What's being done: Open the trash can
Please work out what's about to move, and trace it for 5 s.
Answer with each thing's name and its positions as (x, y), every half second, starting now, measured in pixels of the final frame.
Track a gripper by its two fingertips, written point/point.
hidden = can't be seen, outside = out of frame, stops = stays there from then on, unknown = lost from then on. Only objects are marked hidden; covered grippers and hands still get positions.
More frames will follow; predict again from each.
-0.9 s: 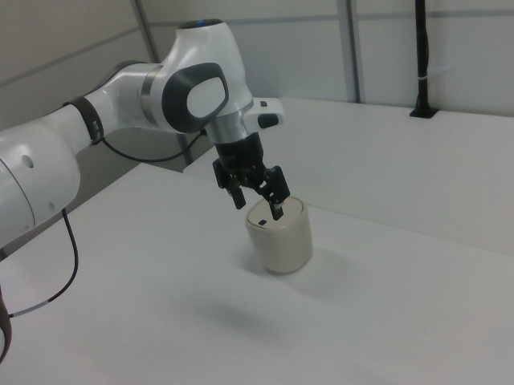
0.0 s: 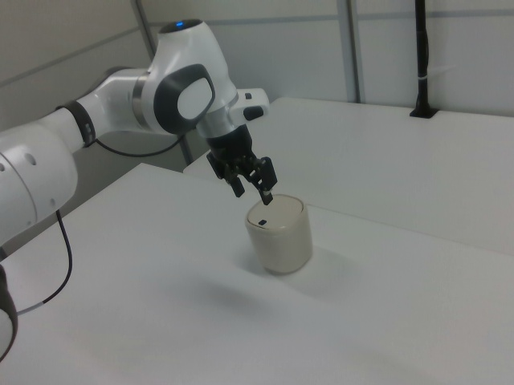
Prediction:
cream trash can lid: (275, 211) (275, 211) (275, 212) (275, 212) (276, 207) (279, 195) (282, 183) stops
gripper: (269, 202)/(242, 195) (267, 217)/(258, 215) (260, 218)/(260, 218) (267, 223)/(266, 223) (267, 223)/(267, 223) (263, 205)/(254, 202) (260, 214)/(235, 208) (273, 216)/(241, 209) stops

